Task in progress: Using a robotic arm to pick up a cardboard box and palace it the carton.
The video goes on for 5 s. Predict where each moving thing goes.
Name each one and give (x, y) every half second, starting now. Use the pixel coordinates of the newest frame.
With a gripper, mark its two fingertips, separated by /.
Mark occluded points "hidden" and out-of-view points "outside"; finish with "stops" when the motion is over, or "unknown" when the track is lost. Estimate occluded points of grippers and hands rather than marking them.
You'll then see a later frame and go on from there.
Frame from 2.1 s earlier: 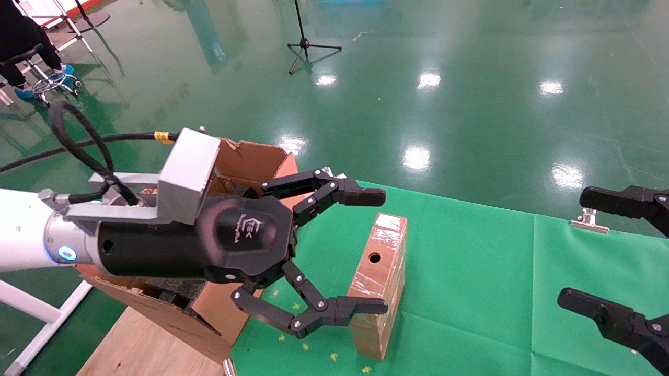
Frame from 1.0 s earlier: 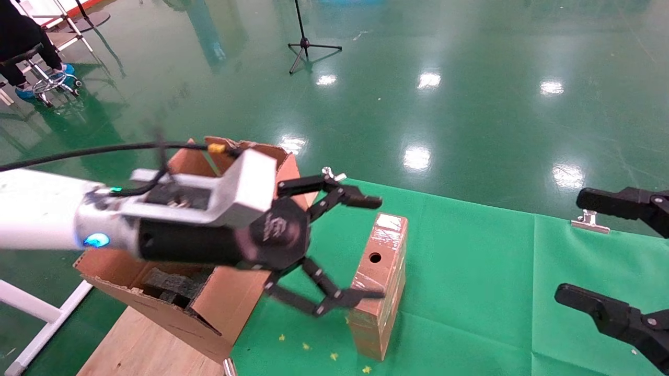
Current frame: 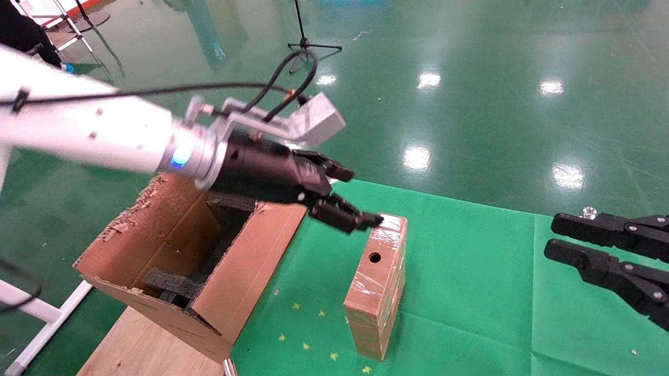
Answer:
small taped cardboard box: (376, 286) (376, 286) (376, 286) (376, 286) (376, 286) (374, 280) (361, 251) (348, 221) (195, 81) (161, 210) (160, 226)
robot's left gripper: (386, 227)/(369, 183) (416, 217)/(379, 191) (427, 244)/(386, 218) (424, 261)/(384, 234) (423, 263)/(384, 236) (422, 262)/(386, 237) (413, 256)/(392, 240) (368, 187)/(359, 175) (213, 90)/(204, 77) (178, 173)/(169, 165) (166, 195)/(158, 188)
robot's right gripper: (661, 284)/outside (660, 268)/(662, 260) (660, 266)/(661, 261) (660, 266)/(661, 261) (660, 267)/(662, 261) (660, 276)/(666, 252) (668, 302)/outside outside outside stops

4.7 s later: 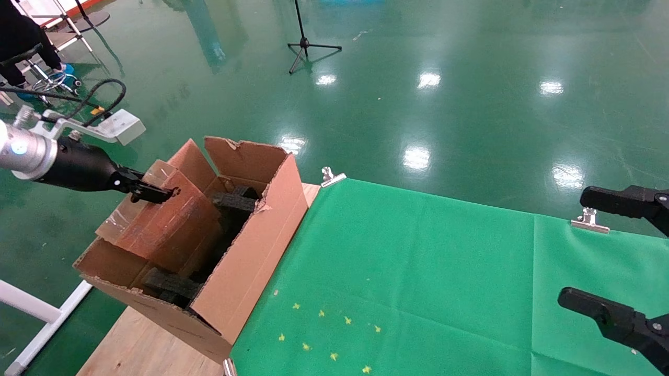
small taped cardboard box: (162, 219) (158, 230) (164, 244) (169, 251) (184, 255) (199, 257) (200, 257) (200, 257) (200, 257) (200, 257) hidden
robot's left gripper: (174, 186)/(166, 179) (163, 200)/(154, 194) (169, 222)/(162, 216) (179, 232)/(172, 227) (181, 232)/(171, 224) (195, 198)/(177, 185) (230, 172)/(211, 149) (256, 178)/(239, 149) (304, 192)/(291, 155) (339, 216)/(330, 166) (368, 256)/(363, 186)

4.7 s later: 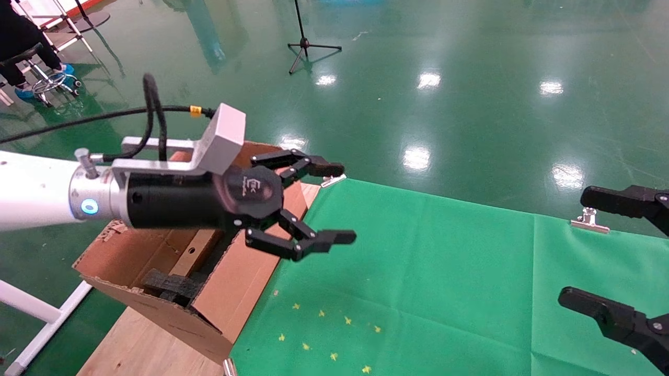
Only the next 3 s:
robot's left gripper: (351, 229)/(344, 173) (376, 280)/(375, 198) (383, 308)/(384, 211) (381, 301)/(382, 208) stops

